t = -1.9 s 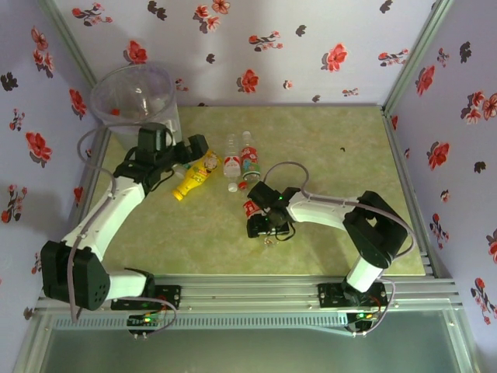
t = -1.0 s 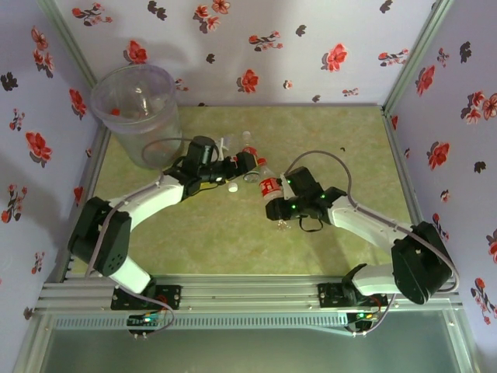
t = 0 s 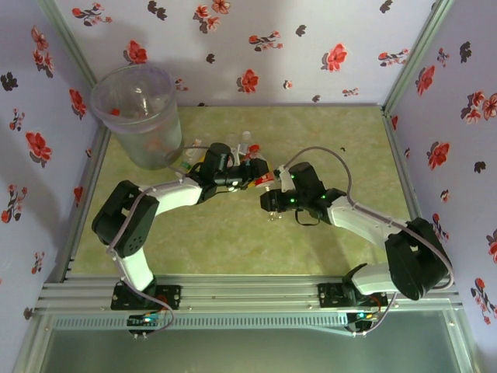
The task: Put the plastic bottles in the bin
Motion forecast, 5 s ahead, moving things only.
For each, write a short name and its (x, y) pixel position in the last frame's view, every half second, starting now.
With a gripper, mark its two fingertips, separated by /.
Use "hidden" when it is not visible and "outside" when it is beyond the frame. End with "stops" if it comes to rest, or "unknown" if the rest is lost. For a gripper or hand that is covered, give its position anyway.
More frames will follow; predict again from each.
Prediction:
clear cola bottle with red cap: (266, 184) (266, 184) (265, 178) (255, 157) (193, 116) (132, 75) (96, 69) (99, 74) (110, 88) (120, 102) (131, 115)
robot's left gripper: (261, 177)/(271, 170) (262, 177)/(270, 170) (262, 171)/(269, 165) (251, 147)/(259, 143) (211, 97)/(221, 94) (118, 67)/(132, 62) (71, 56)/(88, 49) (84, 65)/(100, 60) (98, 87)/(113, 83) (108, 105)/(122, 102) (105, 110)/(130, 104)
robot's right gripper: (261, 201)/(270, 199) (260, 201)/(278, 200) (282, 198)/(304, 198) (305, 183)/(328, 190) (303, 175)/(324, 185) (301, 176)/(323, 186) (301, 181)/(323, 189) (300, 184)/(322, 193) stops

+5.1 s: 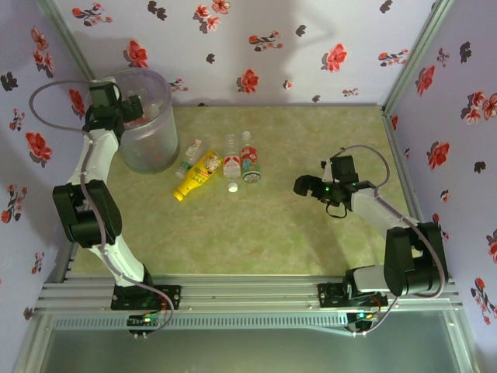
Qoo bottle with red and green label: (249, 159) (249, 159) (249, 159) (249, 159) (249, 159) (249, 159) (249, 159) (251, 159) (255, 161) (261, 167) (254, 170)
robot's left gripper: (105, 109)/(131, 103) (93, 77)/(113, 72) (115, 98)/(121, 96) (123, 117)/(125, 117) (106, 93)/(127, 87) (134, 104)/(164, 96) (181, 163)/(206, 154) (187, 169)/(210, 159) (197, 170)/(218, 159) (230, 158)/(245, 148) (241, 161)/(255, 152)
robot's right gripper: (298, 187)/(320, 194) (297, 188)/(320, 195) (297, 188)/(319, 195) (297, 188)/(319, 195) (296, 184)/(318, 191) (269, 174)/(289, 176) (245, 165)/(264, 166) (246, 169)/(262, 170) (254, 174)/(267, 174) (262, 182)/(273, 182) (256, 183)/(265, 182)

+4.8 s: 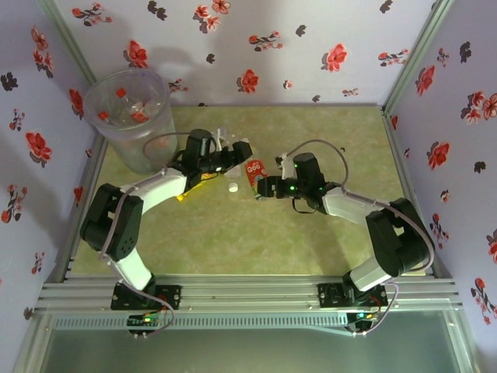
clear cola bottle with red cap: (139, 116) (139, 116) (139, 116) (139, 116) (139, 116) (139, 116) (141, 120) (142, 123) (141, 123) (141, 126) (140, 127)
Qoo bottle with red and green label: (255, 171) (253, 168) (254, 162) (227, 117) (148, 83) (124, 85) (131, 99) (135, 107) (134, 110) (139, 122) (142, 126)
robot's left gripper: (239, 160)/(253, 151) (248, 157)/(257, 150) (248, 150)/(256, 144) (216, 101)/(225, 96) (129, 63)/(139, 55) (96, 71)/(106, 61) (117, 87)/(128, 80) (120, 93)/(133, 87) (121, 102)/(134, 96) (126, 112)/(139, 107) (124, 118)/(145, 110)
robot's right gripper: (257, 186)/(266, 186) (255, 184)/(264, 183) (254, 182)/(269, 181) (279, 176)/(298, 179) (281, 183)/(300, 187) (283, 185)/(303, 189) stops

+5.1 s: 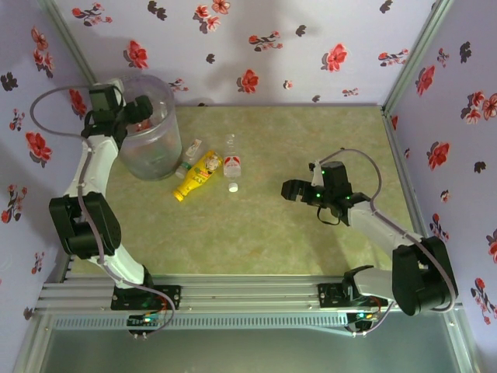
clear water bottle with red and white label: (231, 162) (231, 162) (231, 162) (231, 162) (231, 162) (232, 162) (240, 164) (254, 166) (250, 168) (248, 164) (248, 154)
robot's left gripper: (120, 111)/(144, 103) (114, 100)/(140, 91) (139, 98)/(168, 93) (192, 151)/(217, 148) (187, 188)/(211, 181) (181, 196)/(204, 187) (189, 193)/(211, 183) (223, 173)/(239, 161) (234, 164)/(249, 153) (238, 157)/(247, 150) (238, 150)/(248, 143)
robot's right gripper: (284, 188)/(305, 193) (285, 187)/(306, 192) (274, 182)/(295, 187) (254, 170)/(274, 173) (226, 167)/(249, 166) (224, 172)/(245, 170) (236, 178)/(253, 176) (256, 179)/(268, 178) (247, 183)/(258, 181) (246, 184)/(257, 181) (252, 180)/(273, 176)

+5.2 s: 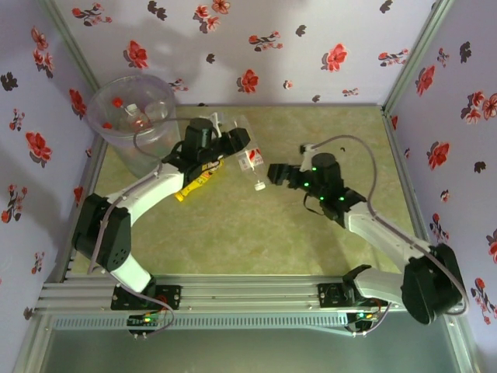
clear water bottle with red and white label: (248, 151) (195, 91) (122, 61) (103, 82) (119, 113) (122, 124) stops
robot's left gripper: (237, 140)/(248, 135) (192, 67)/(205, 64) (87, 50)/(102, 42) (85, 70)/(99, 64) (106, 106)/(118, 102) (112, 117)/(124, 113) (103, 111)/(132, 101) (100, 90)/(135, 83) (166, 102)/(200, 109) (198, 145)/(223, 153) (203, 151)/(225, 159)
robot's right gripper: (271, 167)/(293, 167) (297, 178)/(320, 184) (296, 181)/(319, 186) (295, 184)/(319, 187) (295, 185)/(320, 188) (295, 186)/(319, 189) (295, 186)/(319, 190) (294, 184)/(318, 188) (297, 178)/(321, 183) (298, 178)/(323, 184) (302, 178)/(326, 185)

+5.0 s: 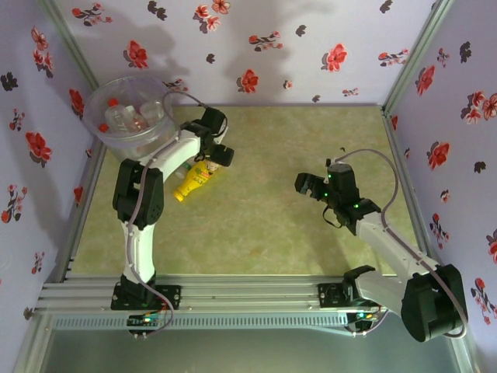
yellow bottle: (200, 173) (200, 177) (202, 182) (205, 158) (194, 122) (142, 84) (139, 99) (139, 113) (143, 122) (148, 132) (148, 127)
robot's left gripper: (203, 152)/(225, 159) (204, 162)/(223, 169) (204, 166)/(223, 173) (207, 160)/(223, 166) (200, 92)/(219, 97) (112, 55)/(133, 49) (117, 80)/(136, 74) (116, 95)/(135, 90) (126, 108)/(143, 104) (127, 110)/(147, 106) (116, 99)/(148, 93)

